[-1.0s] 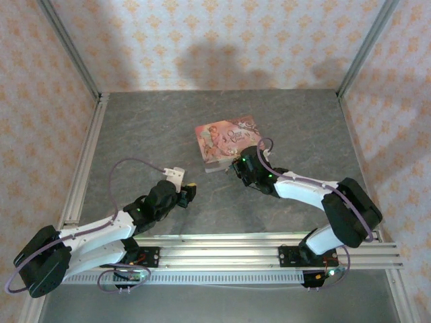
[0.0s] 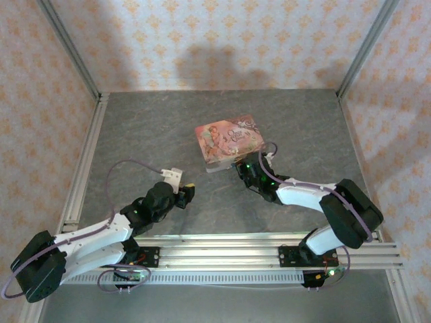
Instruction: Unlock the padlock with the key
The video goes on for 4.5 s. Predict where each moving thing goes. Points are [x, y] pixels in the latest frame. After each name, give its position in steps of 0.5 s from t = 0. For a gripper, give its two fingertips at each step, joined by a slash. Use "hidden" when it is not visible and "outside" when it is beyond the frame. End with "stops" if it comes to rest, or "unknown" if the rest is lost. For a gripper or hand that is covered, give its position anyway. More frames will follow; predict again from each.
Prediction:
small teal padlock: [238, 163] [241, 168] [240, 164] [205, 198] [200, 205] stops
small metal key: [230, 168] [236, 172] [235, 170] [202, 206] [198, 213] stops
robot's left gripper: [182, 181]/[192, 185] [180, 182]/[191, 186] [163, 171]/[188, 177] [146, 172]/[173, 173] [141, 182]/[167, 181] [118, 163]/[145, 159] [113, 173]/[137, 169] [119, 160]/[143, 154] [128, 151]/[151, 148] [128, 151]/[151, 148]
robot's right gripper: [238, 163]/[238, 163] [245, 166]/[245, 166] [242, 163]/[243, 163] [198, 198]/[199, 198] [198, 196]/[208, 197] [259, 154]/[286, 159] [303, 155]/[328, 165] [301, 150]/[324, 160] [299, 146]/[321, 155] [299, 146]/[321, 155]

